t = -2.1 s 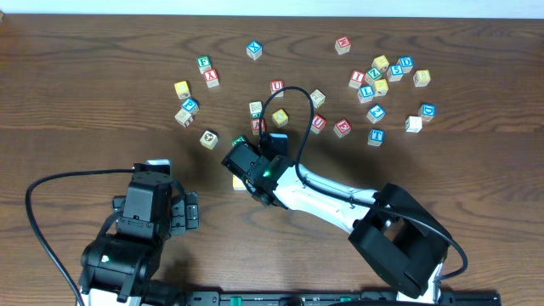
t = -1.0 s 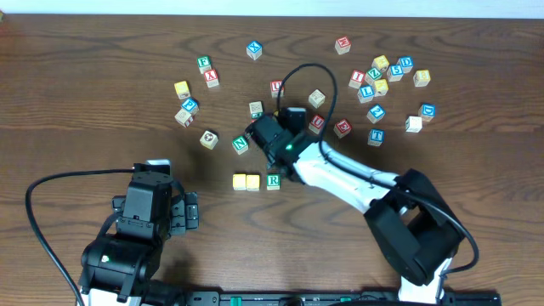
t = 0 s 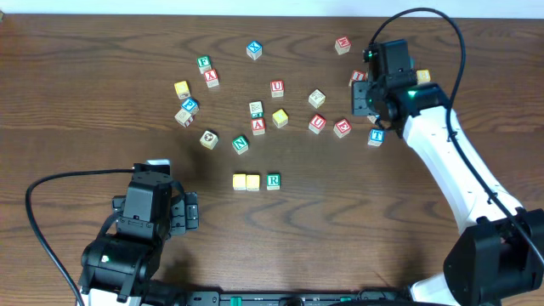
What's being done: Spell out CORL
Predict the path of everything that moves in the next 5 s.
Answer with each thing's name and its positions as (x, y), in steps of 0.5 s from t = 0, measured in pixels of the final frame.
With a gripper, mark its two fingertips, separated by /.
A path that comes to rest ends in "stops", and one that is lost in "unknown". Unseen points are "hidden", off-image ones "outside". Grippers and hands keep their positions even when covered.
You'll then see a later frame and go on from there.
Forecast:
robot's right gripper: (357, 95)/(379, 94) (353, 107)/(372, 103) (354, 108)/(373, 104) (364, 99)/(382, 95) (361, 95)/(375, 92) (360, 92)/(374, 89) (364, 88)/(378, 85) (363, 93)/(376, 90) stops

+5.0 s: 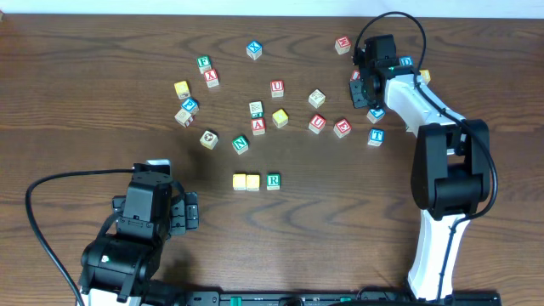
robot's right gripper: (361, 95)/(373, 92) (364, 94)/(370, 93) (366, 90)/(372, 89) (361, 97)/(368, 97) (299, 149)/(307, 149) (307, 173)/(314, 173) (292, 180)/(299, 180) (285, 182)/(292, 182) (283, 182)/(290, 182) stops

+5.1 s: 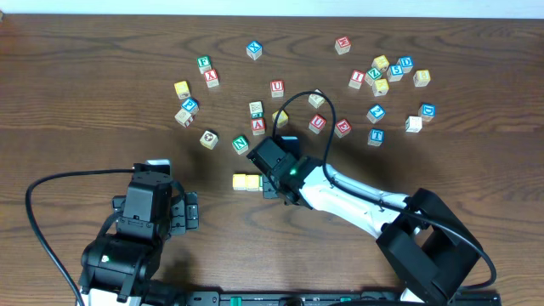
robot's right gripper: (278, 182)/(285, 182) (281, 182)/(288, 182) (284, 182)/(291, 182) (285, 183)/(292, 183) (281, 182)/(293, 182) (279, 180)/(292, 179) (279, 172)/(293, 172) (292, 159)/(305, 160) (309, 171)/(311, 171) (298, 180)/(299, 180) (297, 181)/(297, 181)

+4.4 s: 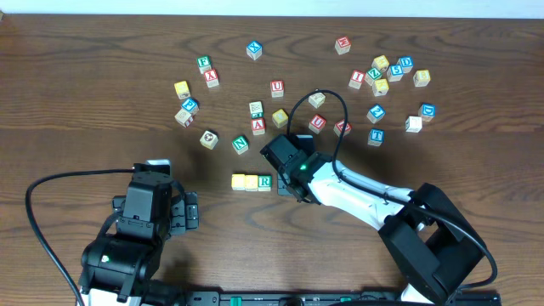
robot's right gripper: (299, 179)/(299, 179) (297, 181)/(297, 181) (294, 180)/(294, 180) (292, 180)/(292, 180) (285, 181)/(285, 181) (296, 178)/(296, 178) (299, 168)/(299, 168) (286, 162)/(286, 162) (276, 169)/(276, 169) (293, 166)/(293, 166) (337, 152)/(341, 152)

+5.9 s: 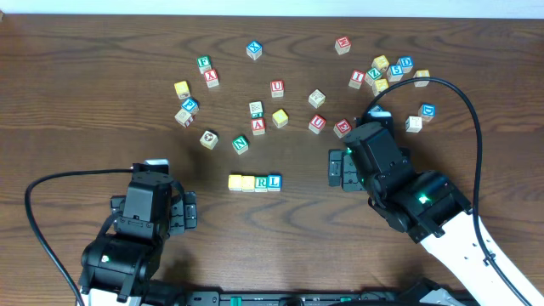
robot's left gripper: (136, 198)/(185, 197) (136, 198)/(185, 197) (136, 198)/(185, 197) (133, 198)/(182, 196) (127, 199)/(179, 196) (121, 211)/(172, 203) (120, 198)/(163, 185) (122, 164)/(166, 160) (140, 161)/(184, 162) (154, 172)/(194, 170) (158, 176)/(198, 173)

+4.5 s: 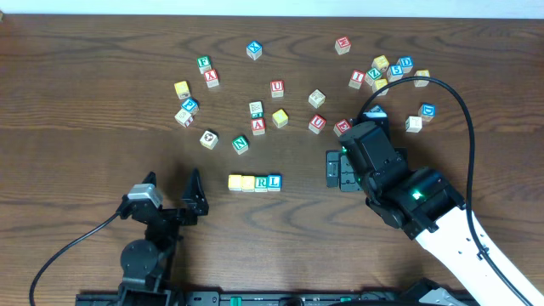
robot's right gripper: (333, 158)/(381, 157) (333, 158)/(381, 157) (333, 158)/(381, 157) (333, 158)/(381, 157) (345, 143)/(395, 144) (381, 136)/(438, 125) (404, 163)/(456, 162) (393, 174)/(441, 172) stops

